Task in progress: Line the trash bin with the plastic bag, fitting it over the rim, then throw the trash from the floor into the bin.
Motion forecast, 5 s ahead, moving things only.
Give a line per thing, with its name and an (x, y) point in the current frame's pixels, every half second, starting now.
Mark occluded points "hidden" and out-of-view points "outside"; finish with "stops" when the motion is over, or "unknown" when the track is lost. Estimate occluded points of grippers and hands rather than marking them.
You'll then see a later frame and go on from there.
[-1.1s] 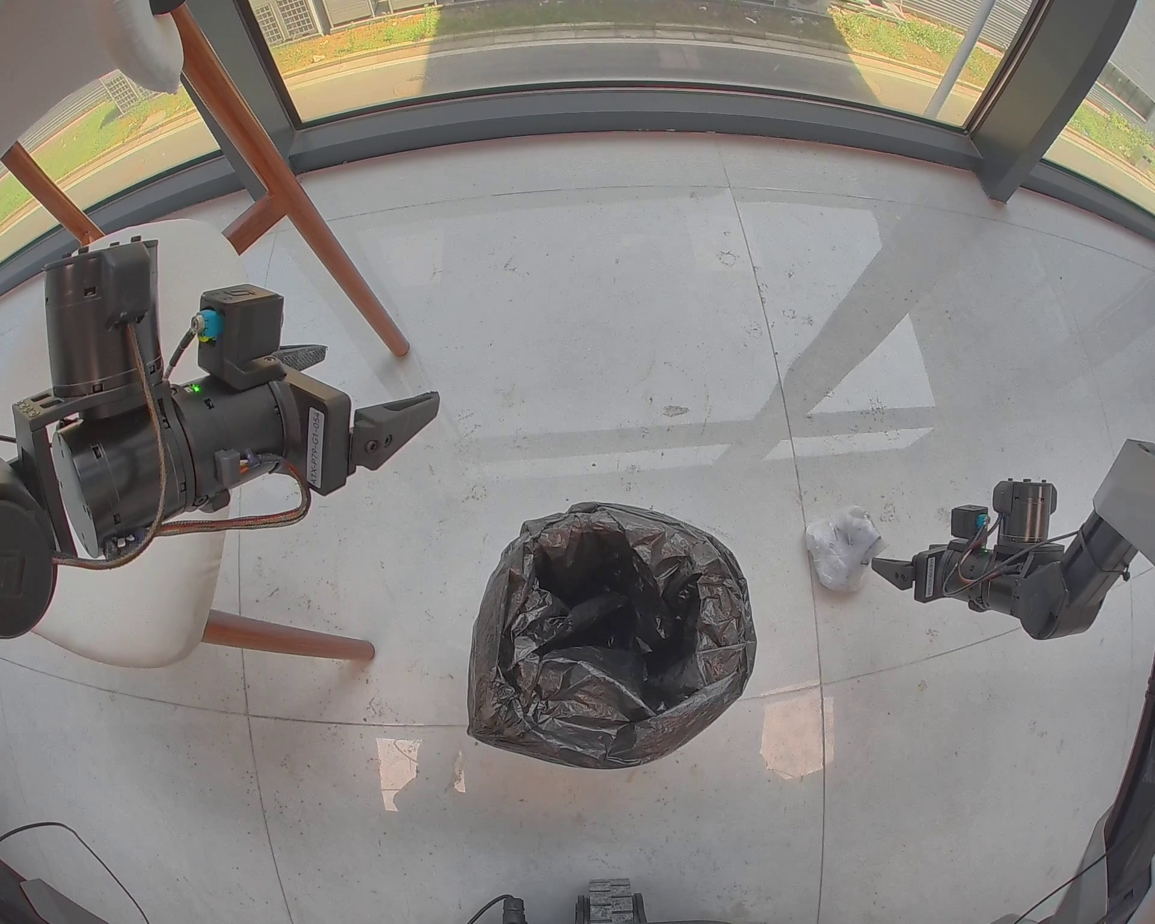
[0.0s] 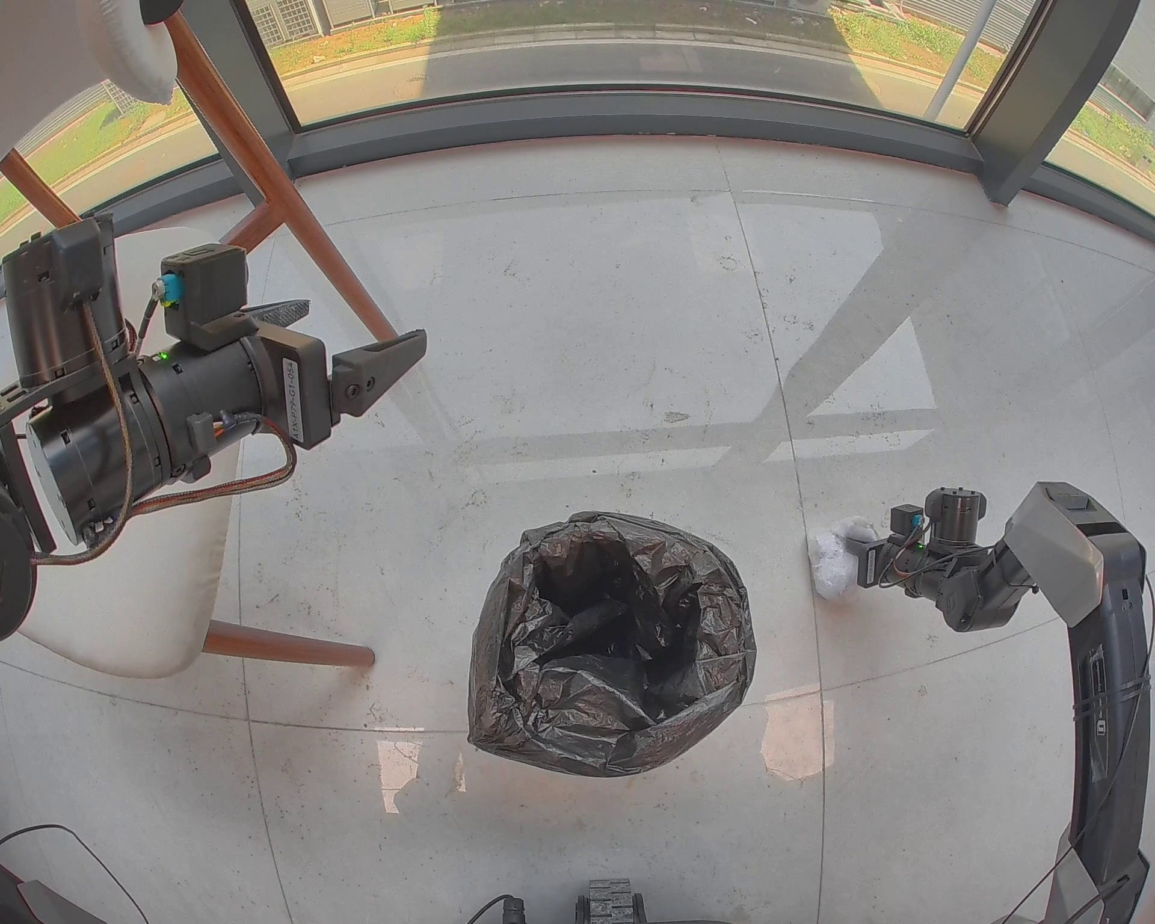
crumpled white plastic bag: (841, 559) (854, 489) (763, 502) (650, 564) (609, 603) (603, 616) stops
robot's left gripper: (330, 333) (327, 329) (337, 324) (342, 365) (331, 358) (271, 354) (128, 487) (64, 699) (82, 807) (96, 822) (75, 811)
robot's right gripper: (864, 550) (887, 474) (814, 449) (667, 527) (673, 584) (809, 575) (1078, 557) (1128, 652) (1112, 764) (1123, 772) (1126, 774)

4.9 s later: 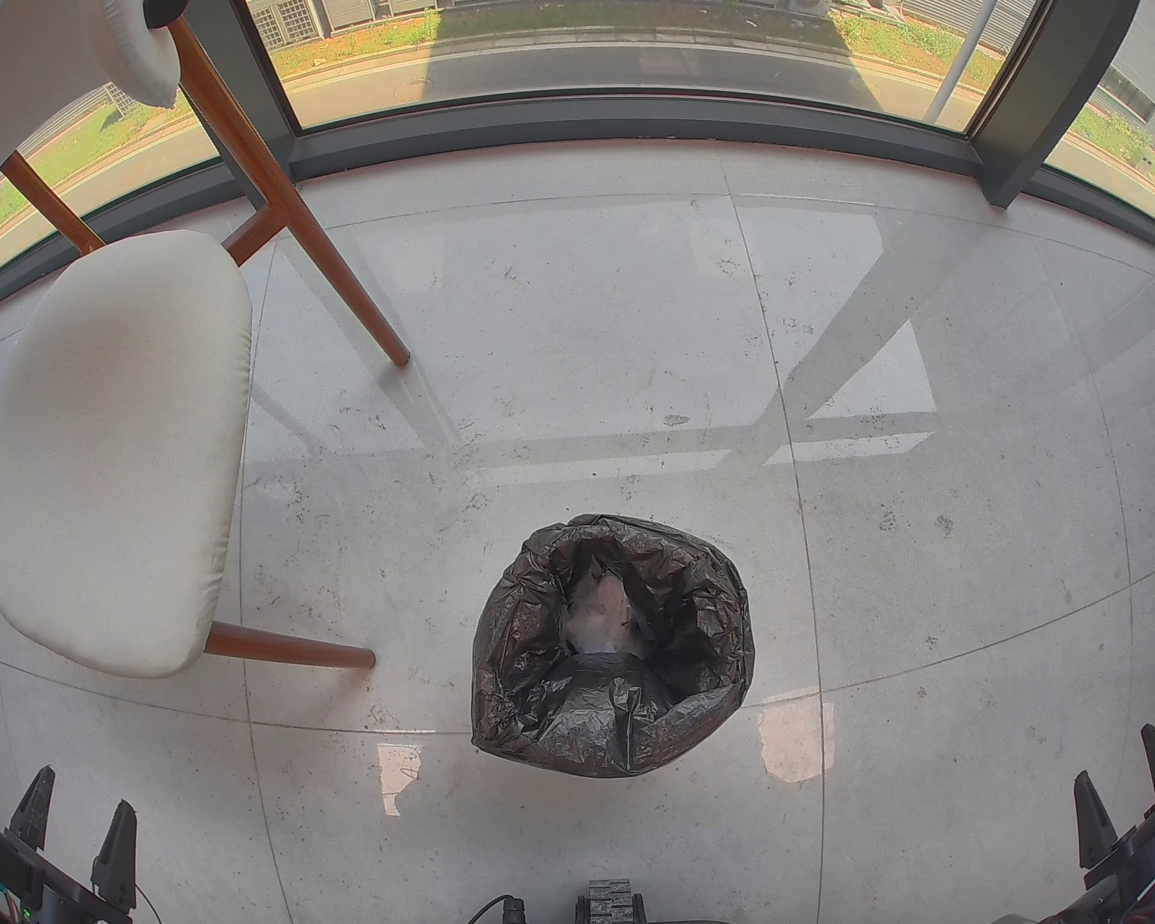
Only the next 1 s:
robot's left gripper: (76, 811) (67, 809) (93, 828)

